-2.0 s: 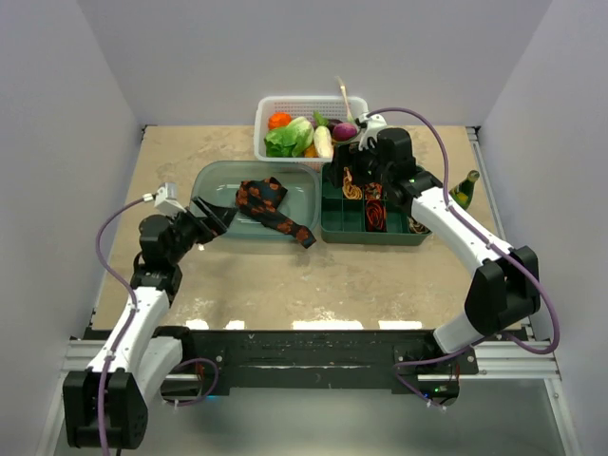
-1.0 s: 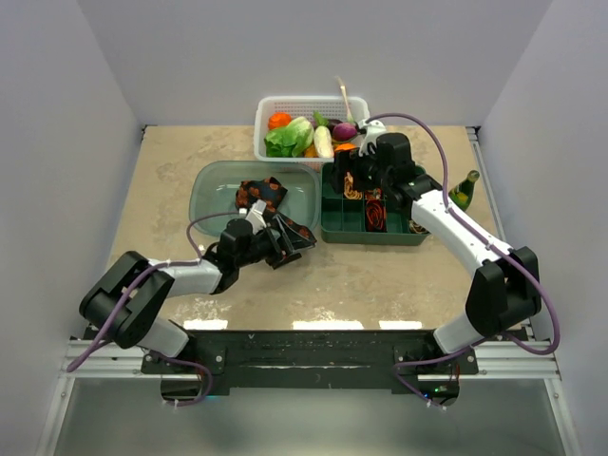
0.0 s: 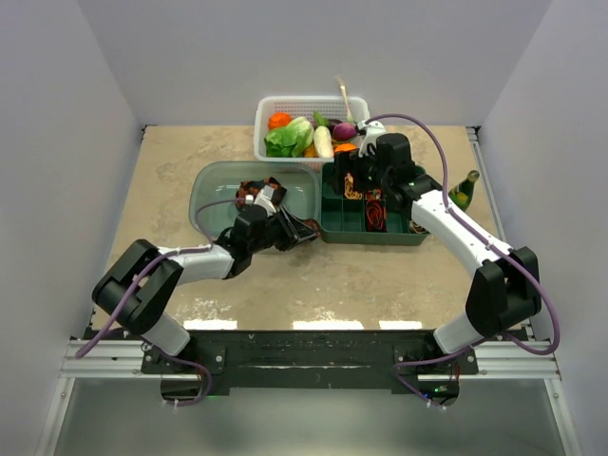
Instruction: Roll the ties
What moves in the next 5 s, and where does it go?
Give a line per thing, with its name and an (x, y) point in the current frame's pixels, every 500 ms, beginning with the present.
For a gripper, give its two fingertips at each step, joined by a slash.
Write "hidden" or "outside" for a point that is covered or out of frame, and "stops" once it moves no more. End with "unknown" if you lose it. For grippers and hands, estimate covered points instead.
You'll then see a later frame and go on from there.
robot's left gripper: (312, 235)/(316, 232) (303, 211)/(309, 211) (259, 260)/(276, 263) (240, 261)/(268, 262) (236, 259)/(264, 255) (233, 250)/(261, 246) (232, 249)/(259, 243) (227, 243)/(254, 236) (239, 215)/(262, 215) (267, 199)/(280, 205) (274, 197)/(274, 197)
robot's right gripper: (329, 181)/(357, 174) (325, 184)/(352, 177) (295, 211)/(321, 200) (285, 256)/(310, 246) (272, 258)/(296, 252) (265, 251)/(281, 249) (267, 251)/(271, 250) (253, 243)/(254, 243) (265, 201)/(265, 201) (272, 191)/(273, 191) (274, 190)/(274, 190)

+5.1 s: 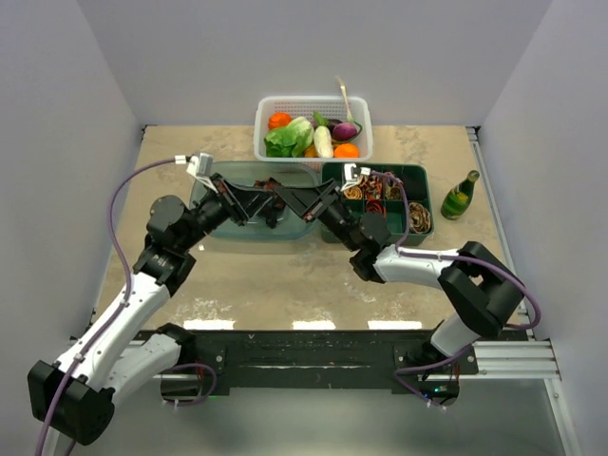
dark tie with orange flowers: (271, 197) (275, 185) (275, 206) (268, 202) (262, 224) (256, 248) (250, 269) (272, 268) (342, 244) (361, 283) (357, 292)
robot's left gripper: (272, 191)/(272, 191) (266, 132)/(266, 132) (257, 170)/(257, 170) (254, 167)/(254, 168) (216, 253)/(216, 254) (217, 266)/(217, 267) (206, 298)/(206, 299) (215, 283)/(215, 284) (277, 217)/(277, 217) (312, 220)/(312, 220) (306, 238)/(306, 238)
robot's right gripper: (276, 188)/(276, 189) (298, 197)/(309, 202) (312, 207)/(332, 210) (302, 225)/(320, 229) (285, 238)/(301, 248) (272, 252)/(286, 263) (269, 251)/(271, 252) (274, 238)/(274, 238) (355, 196)/(355, 196) (392, 231)/(393, 231) (393, 257)/(393, 257)

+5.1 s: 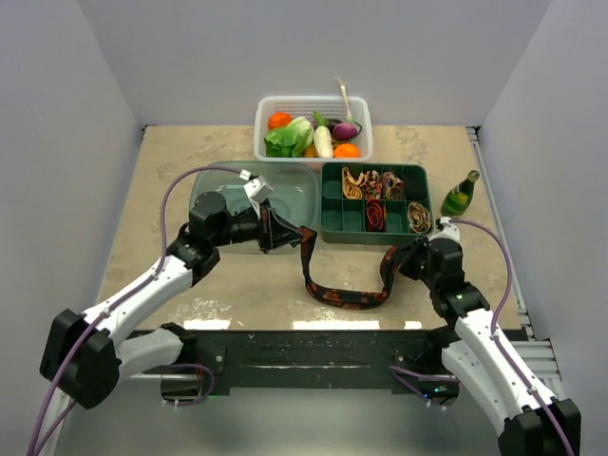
dark tie with orange flowers: (356, 294) (352, 287) (347, 290) (342, 282) (340, 273) (344, 270) (347, 270) (351, 270) (357, 271) stops
robot's left gripper: (303, 234)/(303, 235) (293, 239)/(293, 239) (271, 260)/(271, 260) (240, 257)/(240, 257) (232, 258)/(233, 258) (232, 258)/(232, 258) (233, 258)/(233, 258) (233, 256)/(233, 256) (230, 269)/(231, 269) (229, 274)/(230, 274) (220, 273)/(233, 275)
robot's right gripper: (394, 254)/(394, 255) (394, 247)/(395, 247) (390, 263)/(390, 263) (399, 262)/(399, 262) (386, 260)/(406, 276) (370, 270)/(391, 283) (355, 258)/(356, 258) (322, 270)/(322, 270) (331, 271)/(331, 271) (352, 272)/(352, 272) (358, 272)/(358, 272)

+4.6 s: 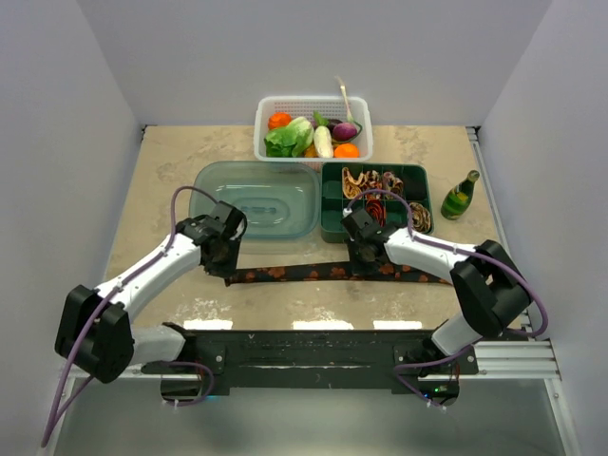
dark tie with orange flowers: (358, 272) (356, 272) (355, 272) (355, 272) (355, 272) (355, 272) (355, 272) (359, 277) (361, 283) (367, 285) (374, 284)
robot's left gripper: (229, 277)/(229, 277) (213, 270)/(231, 273) (224, 241)/(240, 243) (252, 250)/(259, 250) (259, 249)/(267, 249) (259, 254)/(263, 254) (275, 267)/(275, 267) (277, 274)/(277, 274) (274, 280)/(278, 280) (248, 269)/(269, 266) (228, 267)/(250, 260)
robot's right gripper: (358, 273)/(358, 273) (356, 271)/(358, 270) (340, 259)/(343, 258) (319, 251)/(321, 250) (313, 249)/(316, 248) (320, 259)/(323, 258) (338, 266)/(340, 265) (345, 273)/(346, 272) (351, 279)/(353, 278) (317, 275)/(318, 274) (297, 287)/(298, 287)

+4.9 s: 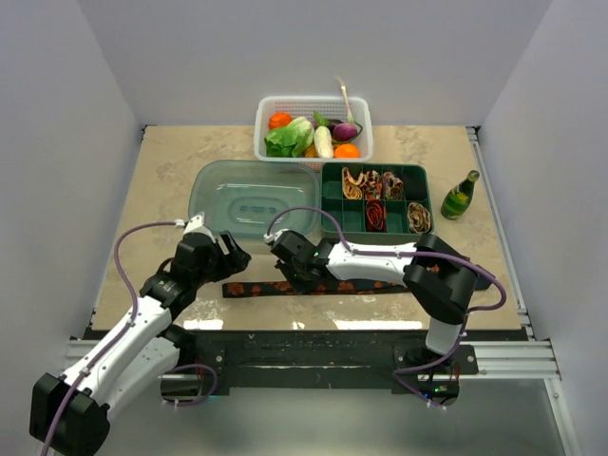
dark tie with orange flowers: (372, 285) (380, 281) (386, 277) stops
robot's left gripper: (227, 265)/(249, 257) (232, 267)/(254, 261) (233, 263)/(255, 257) (237, 269)/(255, 264) (239, 267)/(254, 263) (238, 270)/(251, 266) (243, 269)/(251, 266) (246, 269)/(246, 269) (245, 268)/(245, 268) (244, 264)/(244, 264) (250, 263)/(250, 263)
robot's right gripper: (296, 287)/(297, 287) (299, 284)/(300, 283) (314, 273)/(315, 273) (315, 270)/(317, 270) (269, 266)/(270, 265) (259, 269)/(259, 269) (257, 269)/(258, 268) (258, 268)/(259, 268) (259, 265)/(260, 265) (259, 270)/(260, 270) (259, 274)/(259, 274)

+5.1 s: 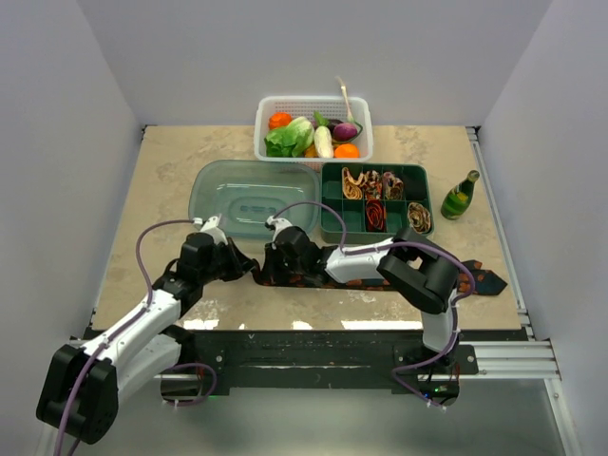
robot's left gripper: (254, 263)/(254, 263) (264, 268)/(264, 268) (261, 270)/(261, 270) (261, 271)/(261, 271) (265, 274)/(265, 274) (263, 276)/(275, 274) (268, 278)/(268, 278) (268, 277)/(268, 277) (259, 267)/(263, 266) (244, 263)/(257, 259) (223, 273)/(240, 266)
robot's right gripper: (261, 276)/(261, 276) (260, 277)/(260, 277) (259, 275)/(260, 275) (270, 276)/(270, 276) (277, 266)/(277, 266) (280, 269)/(281, 269) (280, 270)/(280, 270) (278, 275)/(279, 275) (275, 274)/(275, 274) (268, 275)/(269, 275) (255, 280)/(255, 280)

